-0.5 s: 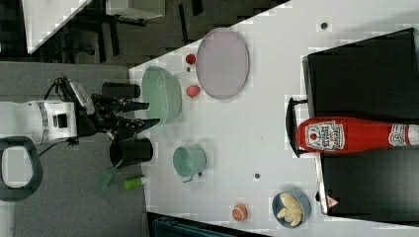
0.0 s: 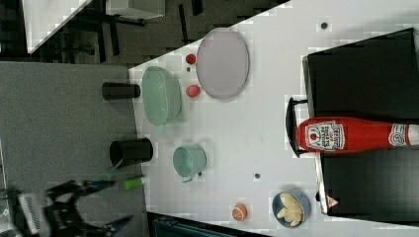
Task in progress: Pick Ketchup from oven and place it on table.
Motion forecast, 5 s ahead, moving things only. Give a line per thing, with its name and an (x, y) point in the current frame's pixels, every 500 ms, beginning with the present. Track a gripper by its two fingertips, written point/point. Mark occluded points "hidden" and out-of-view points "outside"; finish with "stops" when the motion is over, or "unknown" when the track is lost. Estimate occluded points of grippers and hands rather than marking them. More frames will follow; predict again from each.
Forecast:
red ketchup bottle: (356, 135) (356, 135) (356, 135) (355, 134) (354, 132) (352, 129) (296, 122) (198, 112) (219, 123) (246, 131) (259, 132)
black two-finger gripper: (116, 183)/(133, 217) (175, 158)/(192, 196) (234, 134)/(251, 176) (276, 121)/(290, 161) (295, 121)/(304, 154) (315, 122)/(319, 146) (272, 117)/(275, 140) (180, 109)/(186, 136) (204, 119)/(209, 143) (233, 127)/(236, 147) (239, 125)/(242, 147)

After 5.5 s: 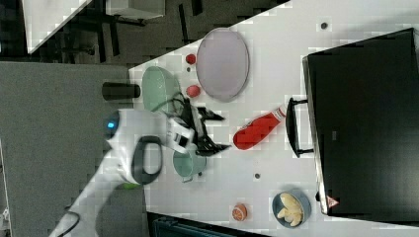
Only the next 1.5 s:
black two-finger gripper: (225, 118)/(231, 146) (193, 104)/(201, 136) (159, 109)/(168, 148) (140, 112)/(149, 154)

